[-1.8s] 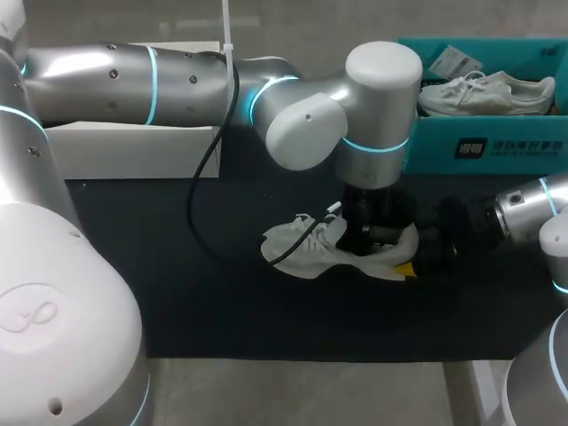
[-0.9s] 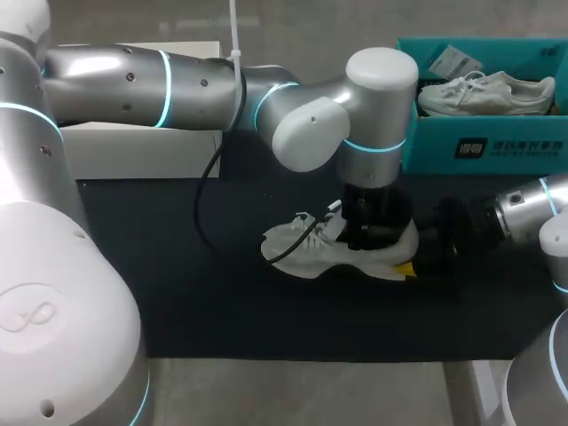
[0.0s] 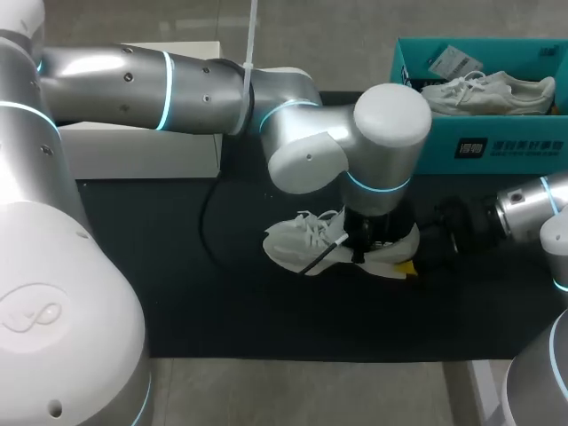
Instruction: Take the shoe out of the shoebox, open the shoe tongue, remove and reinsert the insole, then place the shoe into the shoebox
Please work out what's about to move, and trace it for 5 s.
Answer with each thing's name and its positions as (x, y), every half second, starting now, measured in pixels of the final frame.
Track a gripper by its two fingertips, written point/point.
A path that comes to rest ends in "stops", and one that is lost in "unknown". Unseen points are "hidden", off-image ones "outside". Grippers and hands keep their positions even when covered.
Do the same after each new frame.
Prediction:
blue and black insole: hidden hidden (344, 242) (344, 238) (347, 231) (351, 224) (365, 216) (383, 194) (390, 178) (394, 176) (401, 179)
robot's left gripper: (354, 242)/(353, 258) (353, 256)/(353, 256) (353, 253)/(353, 254) (350, 231)/(350, 232) (346, 226)/(346, 227) (355, 218)/(355, 218) (370, 213)/(370, 213) (385, 187)/(385, 187) (387, 167)/(387, 167) (393, 160)/(393, 160) (431, 148)/(431, 148)

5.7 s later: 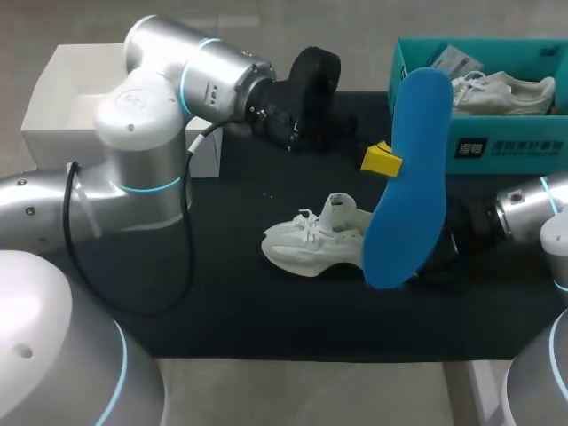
blue and black insole: (410, 182) (390, 210) (368, 233) (353, 252) (351, 261) stops
robot's left gripper: (400, 169)/(400, 169) (381, 192)/(381, 192) (356, 218)/(356, 218) (338, 238)/(338, 238) (336, 249)/(336, 249) stops
robot's right gripper: (397, 271)/(393, 241) (397, 271)/(393, 241) (397, 271)/(393, 241) (397, 271)/(393, 241) (397, 271)/(393, 241) (398, 271)/(393, 240) (400, 272)/(396, 240) (401, 262)/(399, 231) (413, 250)/(412, 219) (419, 243)/(422, 210) (421, 233)/(422, 198)

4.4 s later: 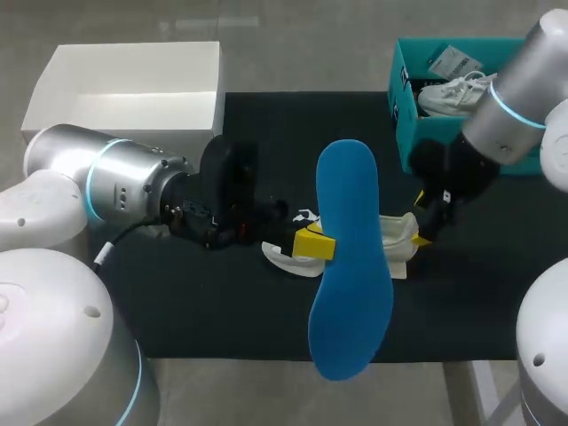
robot's right gripper: (418, 244)/(421, 212) (418, 236)/(420, 201) (423, 229)/(422, 193) (421, 229)/(421, 193) (422, 229)/(421, 193) (420, 228)/(419, 192) (397, 218)/(394, 182) (382, 218)/(380, 185) (372, 220)/(372, 190) (358, 225)/(360, 205) (361, 228)/(362, 217)

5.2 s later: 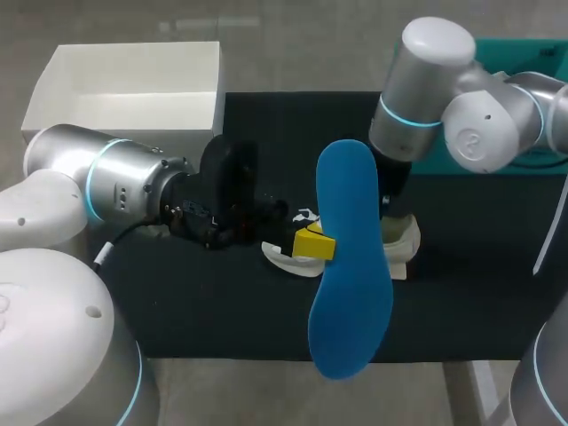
white sneaker: (341, 243) (335, 245) (335, 239) (335, 222) (335, 210) (333, 210) (330, 210) (329, 212) stops
robot's right gripper: (365, 226)/(366, 222) (359, 226)/(359, 225) (359, 226)/(359, 224) (367, 208)/(368, 206) (351, 203)/(352, 203) (346, 204)/(348, 204) (337, 203)/(339, 203) (334, 213)/(336, 213) (339, 210)/(341, 210) (339, 218)/(348, 219) (330, 190)/(363, 197)

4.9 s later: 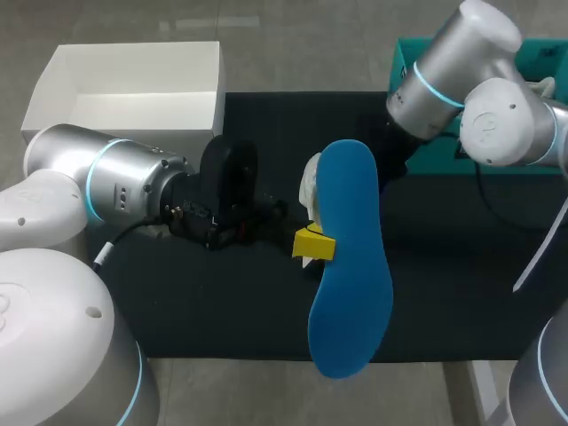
blue and black insole: (351, 262) (351, 262) (349, 261) (341, 247) (329, 220) (319, 199) (308, 178) (314, 170) (325, 165) (343, 159) (361, 153)
robot's left gripper: (334, 249)/(334, 249) (334, 249)/(334, 249) (334, 249)/(334, 249) (325, 250)/(325, 250) (307, 214)/(307, 214) (305, 211)/(305, 211) (289, 178)/(289, 178) (299, 163)/(299, 163) (311, 170)/(311, 170) (336, 161)/(336, 161) (352, 161)/(352, 161)
robot's right gripper: (325, 196)/(356, 202) (345, 190)/(378, 197) (361, 142)/(386, 164) (392, 120)/(397, 156) (398, 116)/(397, 153) (399, 116)/(398, 154) (397, 111)/(392, 151) (389, 111)/(382, 154) (376, 100)/(373, 142) (365, 117)/(364, 138) (361, 128)/(361, 134)

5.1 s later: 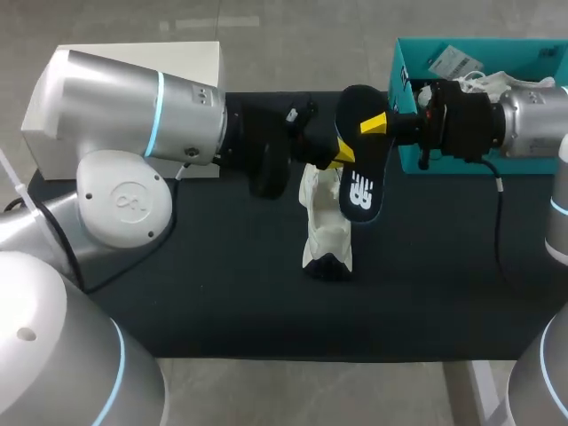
blue and black insole: (363, 153) (358, 157) (353, 164) (345, 170) (338, 170) (334, 171) (334, 172) (336, 174) (343, 172) (350, 170) (357, 168)
robot's left gripper: (352, 160)/(352, 160) (350, 158)/(338, 171) (346, 120)/(304, 152) (347, 108)/(294, 128) (365, 100)/(306, 106) (366, 103)/(306, 102) (368, 106)/(308, 105) (370, 107)/(310, 108) (380, 92)/(321, 100) (358, 81)/(306, 106) (346, 67)/(309, 109)
robot's right gripper: (361, 130)/(360, 133) (356, 133)/(356, 136) (351, 143)/(351, 145) (343, 150)/(343, 153) (336, 151)/(336, 153) (333, 150)/(333, 152) (333, 150)/(333, 153) (333, 153)/(334, 155) (338, 152)/(338, 155) (347, 150)/(347, 153) (356, 146)/(356, 148)

